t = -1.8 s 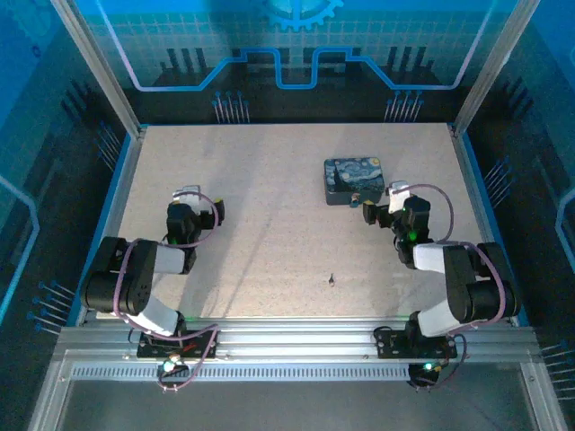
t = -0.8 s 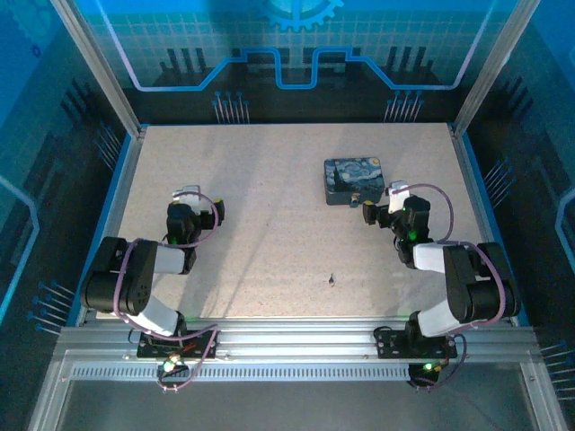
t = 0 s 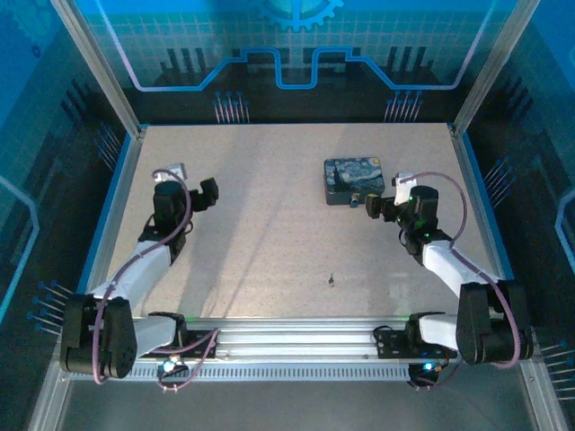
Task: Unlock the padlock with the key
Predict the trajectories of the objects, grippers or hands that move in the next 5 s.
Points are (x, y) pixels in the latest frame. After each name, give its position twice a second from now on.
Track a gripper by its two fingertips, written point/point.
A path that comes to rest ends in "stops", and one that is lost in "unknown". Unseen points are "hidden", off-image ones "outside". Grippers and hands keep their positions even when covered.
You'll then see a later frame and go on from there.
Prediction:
Starry Night tin box: (354, 181) (354, 181) (354, 181) (353, 181) (352, 182) (346, 188) (324, 204) (306, 219) (301, 224) stops
small padlock: (354, 201) (354, 201) (354, 201) (353, 201) (351, 202) (342, 208) (319, 226) (302, 242) (296, 247) stops
robot's left gripper: (178, 188)/(208, 181) (216, 198)/(242, 187) (268, 190)/(290, 183) (307, 186)/(326, 179) (322, 188)/(339, 181) (317, 190)/(335, 184) (294, 204)/(314, 199) (272, 224)/(293, 219) (259, 218)/(284, 210) (242, 229)/(267, 222) (238, 232)/(263, 225)
robot's right gripper: (372, 196)/(403, 192) (371, 184)/(396, 186) (369, 173)/(391, 179) (363, 173)/(383, 182) (359, 175)/(378, 183) (352, 187)/(371, 194) (328, 207)/(350, 211) (308, 232)/(330, 232) (316, 237)/(342, 237) (324, 263)/(348, 259) (320, 284)/(341, 276)

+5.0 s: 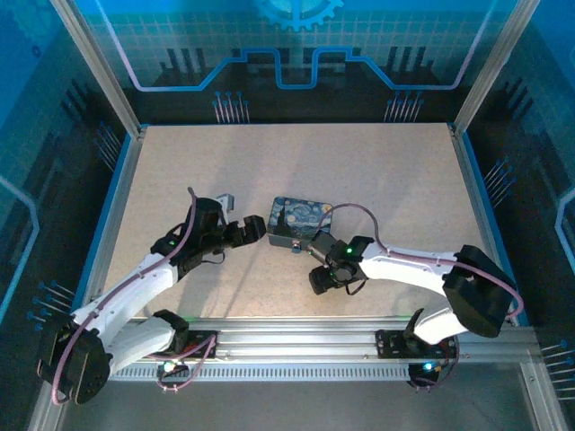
robot's left gripper: (237, 233)/(263, 226) (235, 234)/(261, 227) (235, 234)/(261, 227) (235, 235)/(261, 228) (235, 235)/(261, 228) (239, 235)/(263, 228) (269, 230)/(285, 225) (297, 230)/(308, 228) (307, 231)/(313, 230) (310, 229)/(310, 229) (311, 226)/(311, 226)
robot's right gripper: (320, 284)/(341, 276) (325, 286)/(339, 281) (329, 284)/(337, 281) (332, 282)/(337, 280) (338, 280)/(340, 280) (337, 275)/(337, 275) (322, 252)/(323, 252) (314, 245)/(314, 245) (310, 240)/(310, 240) (308, 239)/(309, 239) (309, 236)/(311, 236)

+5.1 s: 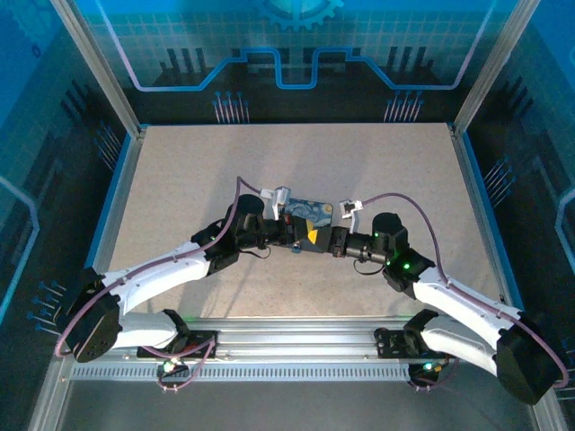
small metal key: (307, 233) (307, 232) (306, 227) (305, 224) (307, 229) (309, 233) (311, 225) (312, 220) stops
robot's left gripper: (311, 226)/(312, 226) (312, 224)/(312, 224) (311, 221)/(311, 221) (311, 216)/(311, 216) (305, 221)/(312, 220) (282, 230)/(296, 229) (279, 246)/(295, 246) (277, 246)/(296, 247) (279, 238)/(297, 239) (289, 245)/(307, 247) (288, 246)/(305, 247)
robot's right gripper: (310, 234)/(312, 234) (311, 230)/(313, 230) (309, 227)/(311, 227) (309, 222)/(309, 222) (311, 226)/(311, 226) (315, 237)/(315, 237) (316, 227)/(316, 227) (314, 220)/(315, 220) stops

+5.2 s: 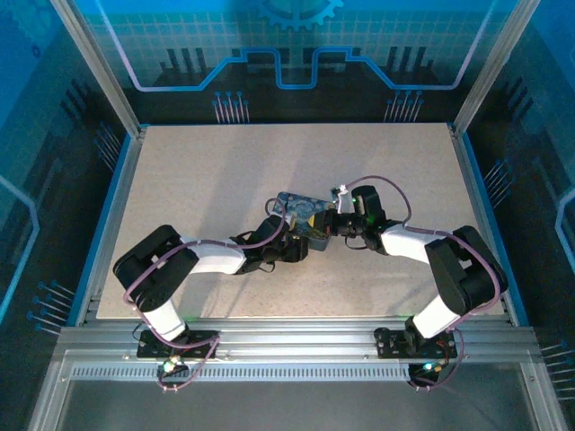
small metal key: (307, 220) (307, 220) (307, 220) (307, 220) (307, 220) (309, 223) (313, 236) (316, 250) (310, 258) (307, 256) (305, 255)
robot's right gripper: (311, 221)/(311, 221) (311, 221)/(311, 221) (310, 221)/(311, 221) (310, 221)/(310, 221) (310, 220)/(310, 220) (311, 218)/(311, 218) (322, 223)/(323, 223) (321, 252)/(322, 252) (314, 259)/(315, 259) (310, 258)/(311, 258) (310, 257)/(310, 257)

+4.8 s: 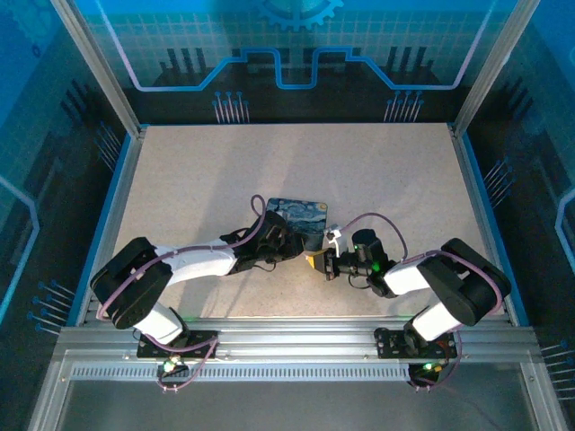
Starry Night tin box: (296, 224) (296, 224) (295, 224) (295, 224) (294, 224) (293, 223) (290, 222) (287, 221) stops
small metal key: (305, 256) (305, 254) (305, 252) (305, 251) (305, 251) (304, 249) (303, 248) (303, 248) (302, 246) stops
robot's right gripper: (310, 258)/(310, 257) (309, 256)/(309, 256) (309, 254)/(309, 254) (309, 254)/(310, 254) (309, 253)/(310, 253) (308, 251)/(308, 251) (307, 250)/(307, 250) (306, 249)/(306, 248) (305, 247)/(306, 247) stops

